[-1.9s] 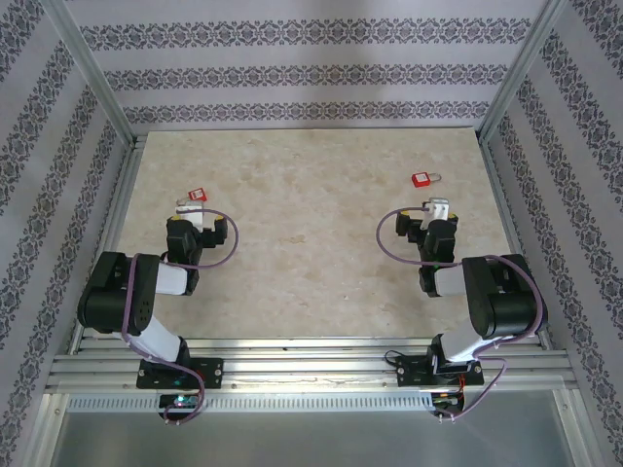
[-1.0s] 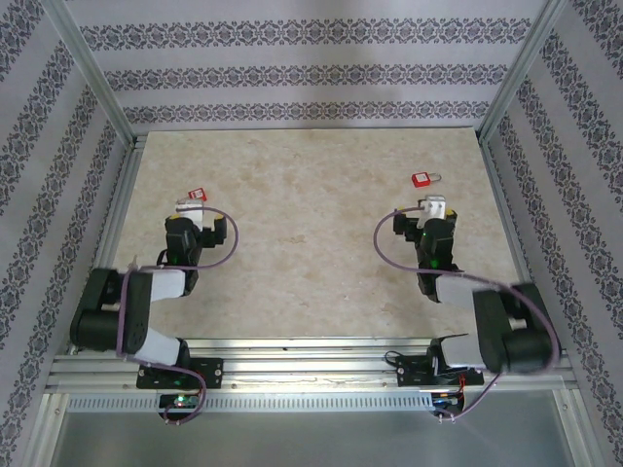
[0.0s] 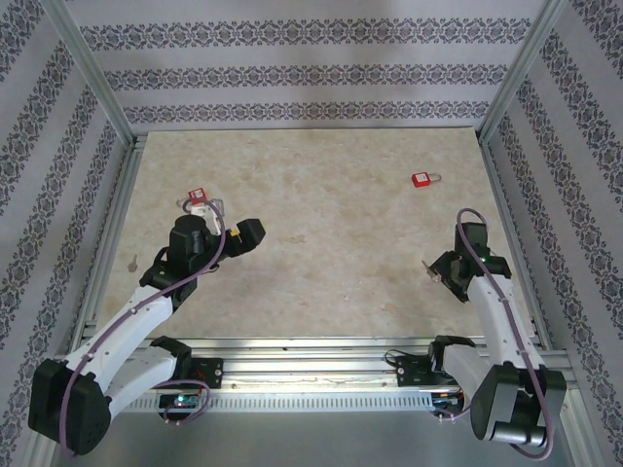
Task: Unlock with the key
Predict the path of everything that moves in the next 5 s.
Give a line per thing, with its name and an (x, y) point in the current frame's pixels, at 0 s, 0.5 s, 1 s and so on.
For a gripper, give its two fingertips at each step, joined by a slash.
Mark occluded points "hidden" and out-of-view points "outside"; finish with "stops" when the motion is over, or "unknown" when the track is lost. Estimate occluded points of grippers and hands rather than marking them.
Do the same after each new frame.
small silver key: (430, 271) (430, 271) (430, 271) (430, 271) (430, 271) (411, 244) (387, 224) (361, 229) (335, 233) (323, 234) (322, 234)
robot's left gripper: (239, 233)/(263, 225) (240, 238)/(263, 230) (240, 238)/(264, 231) (239, 239)/(264, 232) (239, 242)/(263, 235) (261, 244)/(283, 237) (305, 242)/(309, 218) (326, 243)/(321, 214) (326, 238)/(319, 212) (324, 234)/(320, 218) (321, 232)/(320, 224)
robot's right gripper: (441, 269)/(458, 286) (432, 269)/(440, 278) (431, 271)/(441, 281) (432, 275)/(441, 284) (434, 276)/(438, 280) (433, 255)/(434, 255) (370, 214)/(371, 214) (335, 219)/(335, 219) (326, 226)/(326, 226) (325, 232)/(326, 232) (325, 234)/(326, 233)

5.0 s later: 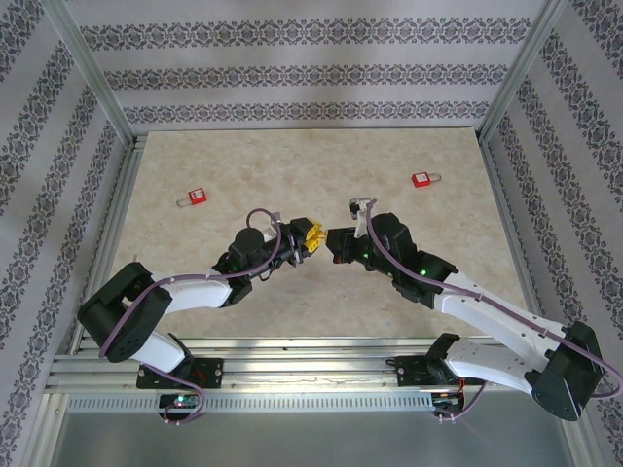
small silver key: (322, 234) (318, 238) (307, 236) (312, 236) (317, 235) (318, 234) (320, 233) (320, 233) (321, 234) stops
robot's left gripper: (321, 232)/(320, 224) (318, 228)/(318, 228) (307, 224)/(307, 224) (319, 221)/(319, 221) (322, 221)/(322, 221) (322, 218)/(322, 218) (323, 218)/(323, 218) (324, 218)/(324, 218) (324, 217)/(324, 217) (303, 220)/(319, 219) (233, 199)/(264, 189)
robot's right gripper: (325, 233)/(326, 233) (324, 239)/(324, 239) (321, 239)/(337, 238) (318, 231)/(328, 232) (318, 240)/(326, 239) (323, 241)/(330, 239) (318, 243)/(325, 241) (315, 243)/(319, 242) (316, 242)/(317, 242) (321, 245)/(321, 245) (329, 248)/(329, 248)

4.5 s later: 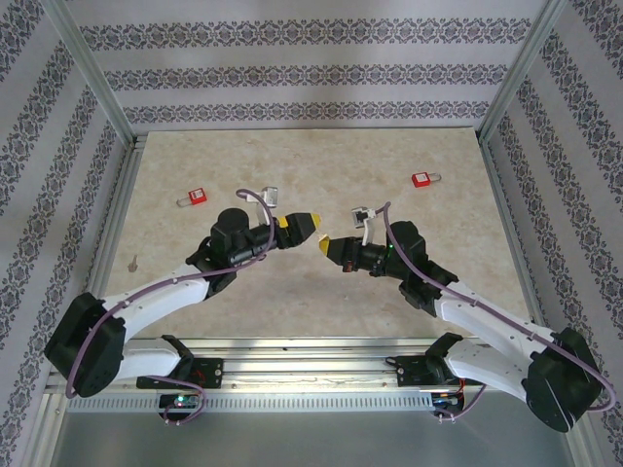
small silver key: (321, 234) (323, 237) (325, 240) (326, 243) (326, 244) (327, 245) (326, 246) (326, 248) (326, 248) (329, 253) (329, 253)
robot's left gripper: (302, 220)/(318, 218) (232, 198)/(264, 188) (188, 187)/(223, 181) (180, 197)/(209, 187) (185, 212)/(207, 193) (186, 212)/(207, 192) (186, 205)/(206, 187) (186, 192)/(205, 179) (195, 195)/(215, 189) stops
robot's right gripper: (321, 245)/(321, 245) (329, 248)/(329, 248) (331, 250)/(331, 250) (329, 253)/(329, 253) (329, 255)/(329, 255) (330, 255)/(330, 255) (330, 256)/(330, 256) (329, 258)/(330, 258) (329, 258)/(330, 258) (332, 262)/(332, 262) (332, 263)/(332, 263)

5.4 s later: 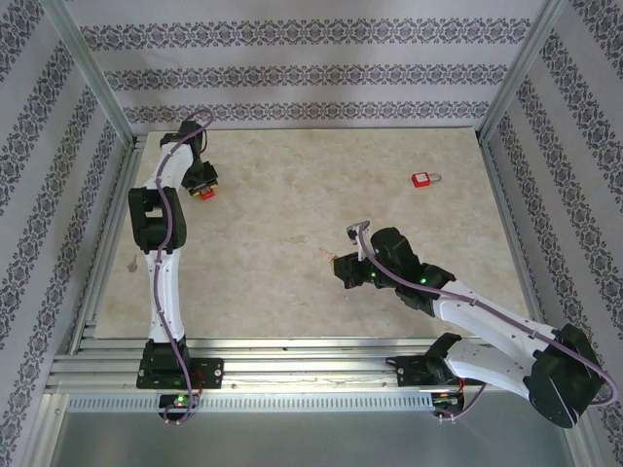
red padlock: (204, 190) (212, 199) (223, 200) (234, 201) (243, 204) (248, 215) (248, 216) (247, 218) stops
small silver key: (329, 254) (329, 253) (308, 243) (287, 233) (270, 226) (268, 227) (267, 228) (265, 232) stops
robot's left gripper: (199, 192)/(209, 188) (208, 202)/(217, 195) (223, 191)/(225, 181) (237, 188)/(236, 178) (245, 209)/(246, 200) (249, 218)/(251, 208) (249, 219)/(251, 209) (248, 220)/(250, 211) stops
robot's right gripper: (332, 264)/(332, 264) (332, 263)/(333, 263) (319, 247)/(320, 247) (283, 233)/(283, 232) (277, 234)/(278, 234) (276, 236)/(276, 235) (274, 237)/(275, 236) (272, 240)/(273, 240) stops

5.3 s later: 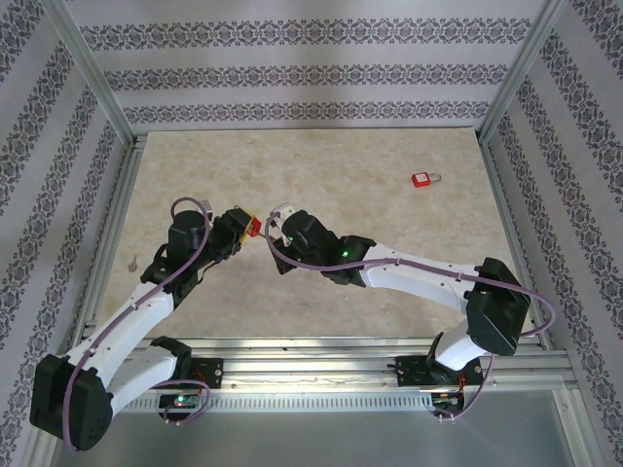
red padlock: (249, 223) (249, 224) (249, 225) (249, 225) (249, 223) (251, 220) (254, 217) (258, 207) (258, 201) (261, 206) (256, 205)
small silver key: (264, 236) (263, 236) (261, 235) (261, 235) (261, 234) (263, 233) (266, 230) (271, 220) stops
robot's left gripper: (249, 226)/(252, 216) (249, 228)/(252, 218) (248, 228)/(251, 219) (248, 228)/(251, 218) (248, 226)/(252, 216) (248, 224)/(252, 215) (253, 220)/(258, 211) (256, 208)/(260, 199) (257, 204)/(262, 195) (259, 209)/(264, 200) (254, 206)/(257, 199)
robot's right gripper: (274, 245)/(274, 245) (273, 245)/(274, 244) (271, 247)/(272, 246) (271, 247)/(271, 246) (270, 245)/(271, 245) (271, 244)/(271, 244) (274, 242)/(275, 241) (277, 232)/(278, 232) (276, 230)/(277, 229) (282, 231)/(283, 231) (278, 229)/(278, 229)

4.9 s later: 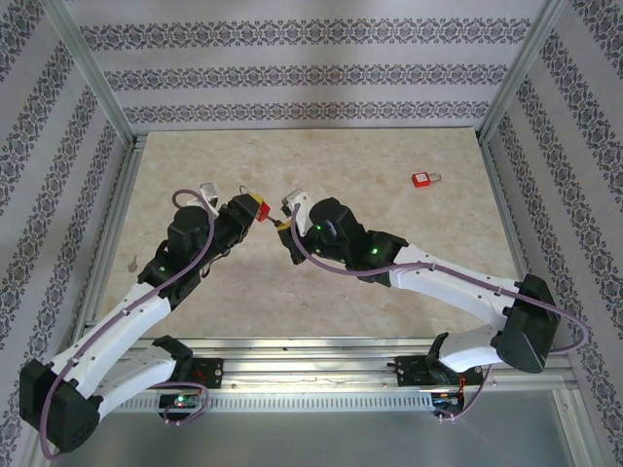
red padlock: (257, 205) (250, 203) (248, 201) (248, 200) (250, 197) (252, 196) (255, 193) (258, 190) (261, 187) (265, 183) (268, 178)
small silver key: (274, 221) (267, 219) (264, 217) (264, 215) (265, 212) (266, 211) (268, 209) (270, 206) (272, 204) (277, 197) (282, 191)
robot's left gripper: (256, 208)/(260, 200) (249, 206)/(253, 198) (246, 205)/(251, 196) (247, 203)/(252, 195) (249, 200)/(254, 193) (251, 200)/(255, 193) (254, 196)/(260, 189) (260, 200)/(267, 194) (260, 193)/(267, 190) (263, 184)/(269, 184) (267, 177)/(271, 179)
robot's right gripper: (280, 230)/(281, 230) (272, 230)/(273, 229) (266, 228)/(267, 228) (269, 223)/(270, 223) (269, 222)/(269, 222) (270, 221)/(270, 221) (271, 220)/(271, 220) (273, 218)/(273, 217) (273, 213)/(273, 212) (278, 203)/(278, 203) (284, 194)/(284, 194)

